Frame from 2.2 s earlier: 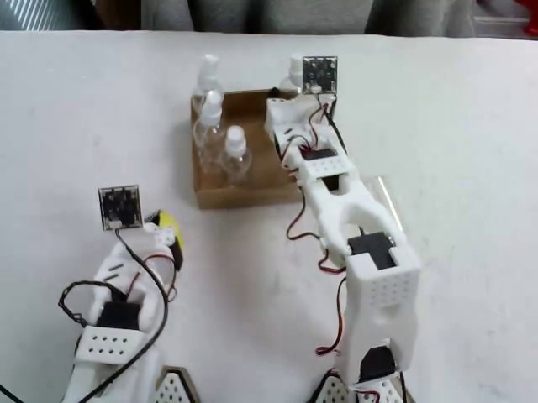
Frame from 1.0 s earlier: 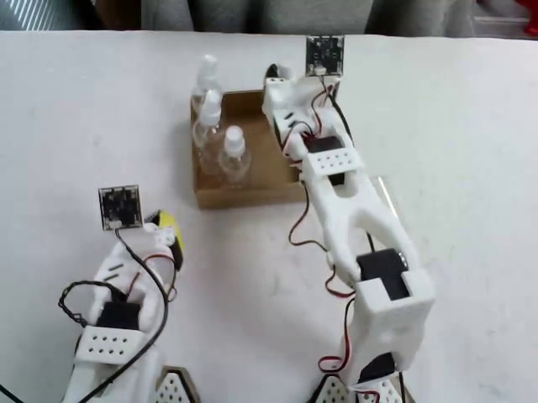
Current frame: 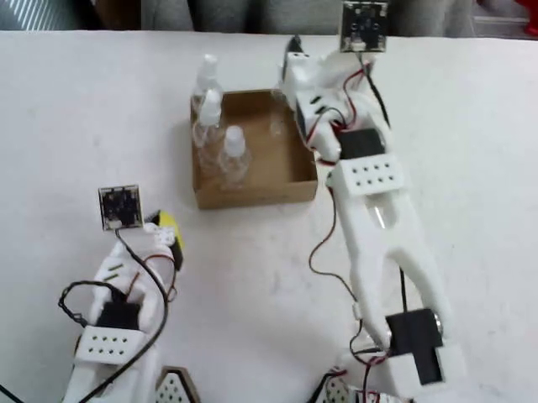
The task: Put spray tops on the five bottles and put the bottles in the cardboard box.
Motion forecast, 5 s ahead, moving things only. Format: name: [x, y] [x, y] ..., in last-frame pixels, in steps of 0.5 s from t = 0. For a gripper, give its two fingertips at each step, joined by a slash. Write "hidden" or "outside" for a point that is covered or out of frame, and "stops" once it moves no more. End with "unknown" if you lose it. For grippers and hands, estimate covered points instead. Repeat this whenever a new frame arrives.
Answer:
clear plastic bottle: [385, 213] [385, 213] [385, 213] hidden hidden hidden [392, 231] [391, 260] [396, 275] [399, 287] hidden
right gripper: [296, 36]/[325, 52] [377, 113]/[405, 123] [391, 206]/[419, 207] [367, 211]/[397, 205] [357, 211]/[394, 205] [356, 200]/[396, 198] [353, 212]/[392, 206] [333, 241]/[363, 225] [323, 271]/[332, 247] [331, 292]/[330, 262] [408, 281]/[431, 262]

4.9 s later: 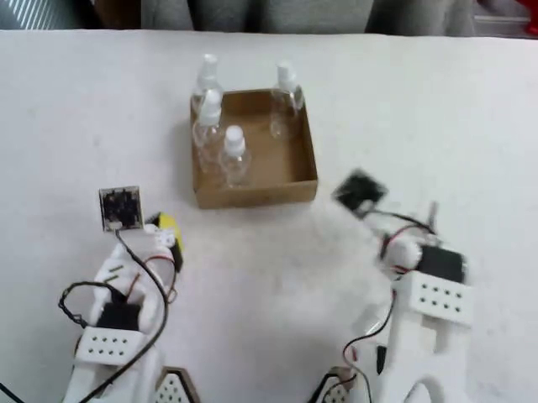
clear plastic bottle: hidden hidden [466, 294] [473, 297] [475, 300] stops
white spray top with tube: [372, 320] [372, 320] [372, 320] [372, 320] [372, 320] [372, 320] hidden [372, 320] [372, 320] [374, 312] [379, 291]
right gripper: [399, 278]/[420, 257] [445, 293]/[472, 284] [450, 296]/[483, 289] [457, 293]/[487, 287] [461, 286]/[488, 276] [454, 284]/[475, 268] [413, 306]/[415, 279] [390, 310]/[386, 280] [398, 325]/[393, 301] [389, 315]/[387, 298] [383, 292]/[386, 276]

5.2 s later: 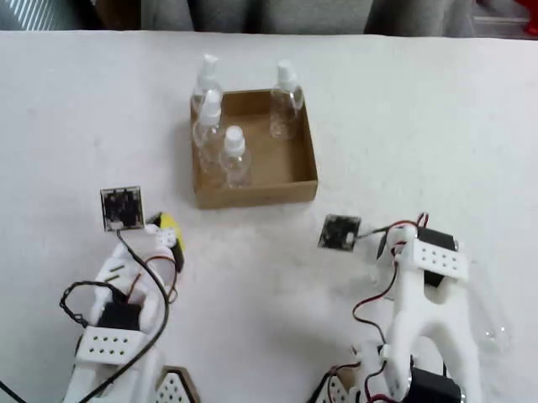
white spray top with tube: [381, 283] [363, 277] [343, 275] [343, 275] [342, 273] [341, 264] [295, 267] [283, 261] [287, 258] stops
left gripper: [157, 215]/[164, 213] [157, 215]/[164, 213] [157, 215]/[164, 213] [157, 215]/[164, 213] [157, 215]/[164, 213] [157, 215]/[164, 213] [157, 215]/[164, 213] [157, 215]/[164, 213] [171, 218]/[177, 218] [231, 222]/[248, 224] [262, 226]/[285, 227]
right gripper: [380, 282]/[386, 267] [354, 276]/[368, 265] [330, 273]/[348, 264] [331, 268]/[350, 257] [327, 270]/[348, 259] [327, 261]/[347, 252] [281, 255]/[301, 249] [268, 252]/[290, 246] [310, 245]/[332, 241] [344, 243]/[366, 241] [351, 241]/[373, 239]

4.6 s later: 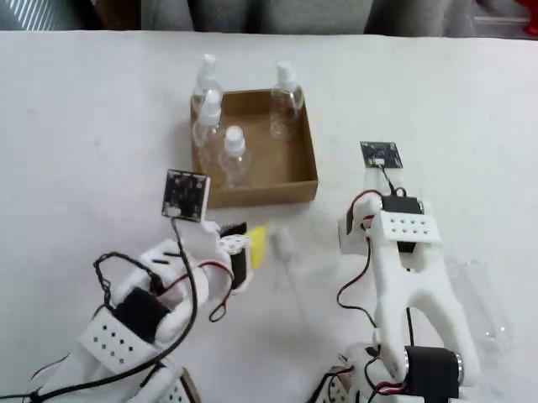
clear plastic bottle: [477, 305] [477, 305] [477, 305] [477, 305] [477, 305] [477, 305] [477, 305] [478, 303] [479, 299] [480, 294] [462, 250]
white spray top with tube: [288, 258] [288, 258] [288, 258] [286, 259] [280, 262] [277, 265] stops
left gripper: [245, 223]/[265, 226] [266, 227]/[290, 227] [272, 237]/[298, 237] [276, 243]/[297, 243] [277, 244]/[293, 247] stops
right gripper: [350, 243]/[372, 241] [351, 241]/[373, 238] [347, 243]/[369, 240] [346, 243]/[367, 241] [367, 234]/[389, 235] [421, 254]/[444, 255] [489, 296]/[513, 295] [492, 307]/[518, 302] [473, 306]/[504, 299] [465, 306]/[499, 297] [454, 274]/[482, 255]

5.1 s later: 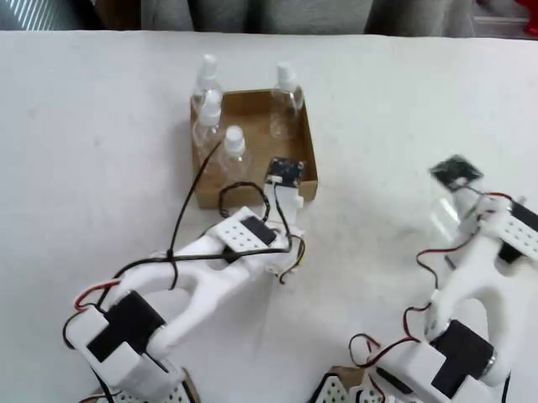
clear plastic bottle: [459, 241] [423, 271] [403, 284] [382, 290] [380, 311] [380, 315] [376, 298] [373, 281] [366, 264] [346, 247] [334, 240]
right gripper: [451, 267]/[479, 247] [428, 289]/[427, 259] [409, 301]/[403, 269] [408, 284]/[417, 253] [437, 319]/[459, 301] [432, 329]/[455, 317] [420, 309]/[445, 302] [408, 289]/[436, 288] [397, 266]/[426, 269] [377, 236]/[406, 237] [367, 217]/[396, 218]

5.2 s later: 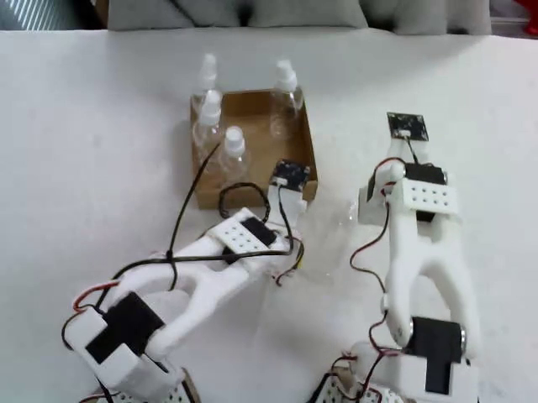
clear plastic bottle: [332, 240] [329, 240] [326, 240] [326, 242] [326, 244] [325, 249] [323, 256] [321, 261] [319, 262] [317, 258] [317, 257]
right gripper: [367, 212]/[396, 213] [345, 217]/[374, 224] [327, 222]/[356, 233] [320, 225]/[350, 236] [314, 229]/[345, 240] [312, 235]/[342, 245] [314, 243]/[343, 249] [313, 247]/[342, 254] [324, 251]/[353, 253] [354, 252]/[382, 244] [374, 254]/[402, 249]

